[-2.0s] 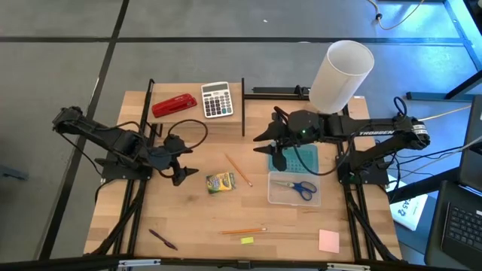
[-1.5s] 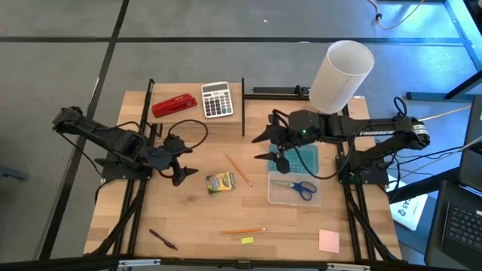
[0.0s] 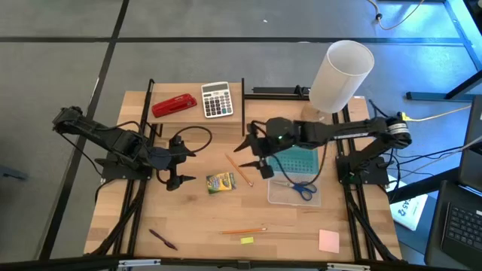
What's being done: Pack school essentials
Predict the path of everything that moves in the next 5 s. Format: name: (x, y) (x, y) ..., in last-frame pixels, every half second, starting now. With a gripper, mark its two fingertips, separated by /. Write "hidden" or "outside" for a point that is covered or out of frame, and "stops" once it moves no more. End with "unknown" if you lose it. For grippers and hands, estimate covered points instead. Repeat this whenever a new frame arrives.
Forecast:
robot's right gripper: (238, 167)/(234, 153) (233, 181)/(228, 167) (235, 183)/(227, 164) (237, 190)/(229, 171) (233, 194)/(225, 176) (229, 191)/(223, 172) stops

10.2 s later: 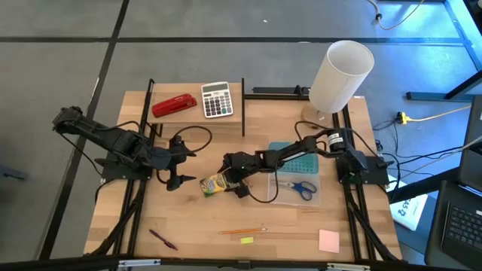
yellow and green crayon box: (215, 184) (215, 184) (215, 181) (215, 175) (215, 177) (218, 182) (230, 175) (246, 176) (262, 176) (280, 177) (285, 182)
robot's left gripper: (196, 157)/(196, 178) (196, 157)/(196, 178) (196, 157)/(196, 178) (196, 157)/(196, 178) (196, 157)/(196, 178) (196, 157)/(196, 178) (196, 158)/(196, 179) (196, 158)/(196, 179) (203, 165)/(200, 186) (218, 171)/(215, 193) (220, 172)/(218, 193)
robot's right gripper: (224, 191)/(218, 174) (224, 191)/(218, 175) (223, 189)/(219, 173) (221, 183)/(222, 167) (221, 184)/(222, 169) (225, 190)/(226, 174) (237, 183)/(239, 166) (253, 186)/(256, 168) (269, 186)/(272, 168) (289, 186)/(291, 169) (293, 191)/(294, 174)

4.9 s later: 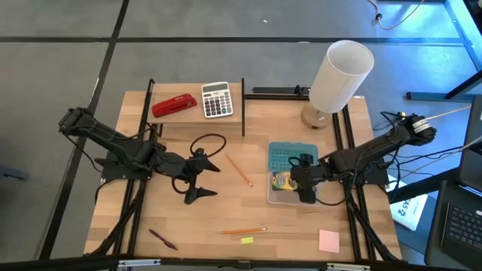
robot's right gripper: (293, 190)/(294, 173) (291, 192)/(291, 175) (292, 192)/(291, 175) (292, 192)/(291, 175) (291, 193)/(291, 176) (290, 195)/(290, 178) (291, 197)/(291, 180) (290, 198)/(290, 180) (289, 196)/(290, 177) (275, 179)/(282, 162) (255, 175)/(262, 160)

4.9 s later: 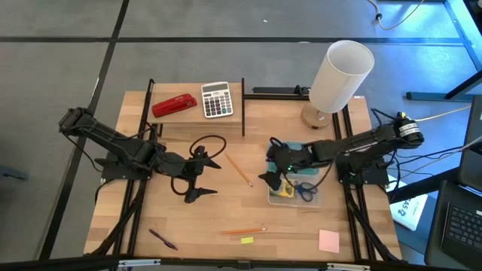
robot's right gripper: (259, 176)/(267, 161) (242, 175)/(249, 159) (236, 176)/(243, 160) (237, 177)/(244, 161) (236, 176)/(244, 161) (238, 174)/(246, 159) (239, 174)/(247, 159) (239, 173)/(246, 159) (240, 173)/(245, 161) (241, 171)/(243, 166) (241, 169)/(241, 168)

